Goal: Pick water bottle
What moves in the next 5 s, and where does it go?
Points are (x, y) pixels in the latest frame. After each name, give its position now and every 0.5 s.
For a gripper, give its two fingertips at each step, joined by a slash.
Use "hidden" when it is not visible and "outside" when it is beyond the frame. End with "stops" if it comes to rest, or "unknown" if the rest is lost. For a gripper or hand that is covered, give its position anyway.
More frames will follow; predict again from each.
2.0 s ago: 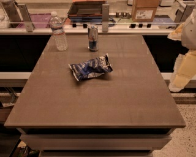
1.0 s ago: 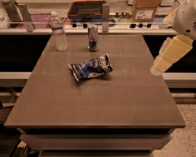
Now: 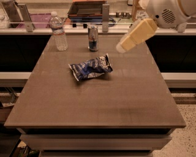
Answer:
robot gripper with yellow fingers: (119, 49)/(123, 42) (104, 45)/(108, 38) (88, 41)/(93, 34) (82, 38)/(87, 32) (80, 36)/(85, 30) (76, 34)/(80, 27) (70, 30)/(74, 24) (63, 27)/(67, 21) (56, 24)/(61, 19) (51, 22)/(56, 17) (47, 22)/(52, 17)

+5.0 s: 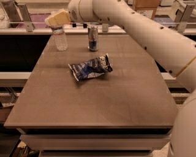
robot gripper with yellow fingers: (47, 22)/(52, 17) (43, 25)/(49, 20) (41, 27)/(47, 21) (41, 28)/(48, 22) (43, 28)/(50, 22) (44, 29)/(51, 23) (45, 29)/(51, 23) (48, 26)/(52, 22) (49, 25)/(52, 22) (48, 25)/(51, 22) (48, 23)/(51, 21)

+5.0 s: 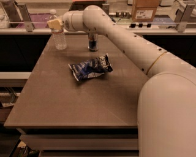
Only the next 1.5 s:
clear plastic water bottle: (58, 30) (61, 24) (62, 16) (63, 7)
robot gripper with yellow fingers: (48, 23)/(51, 21) (52, 17)/(55, 14) outside outside

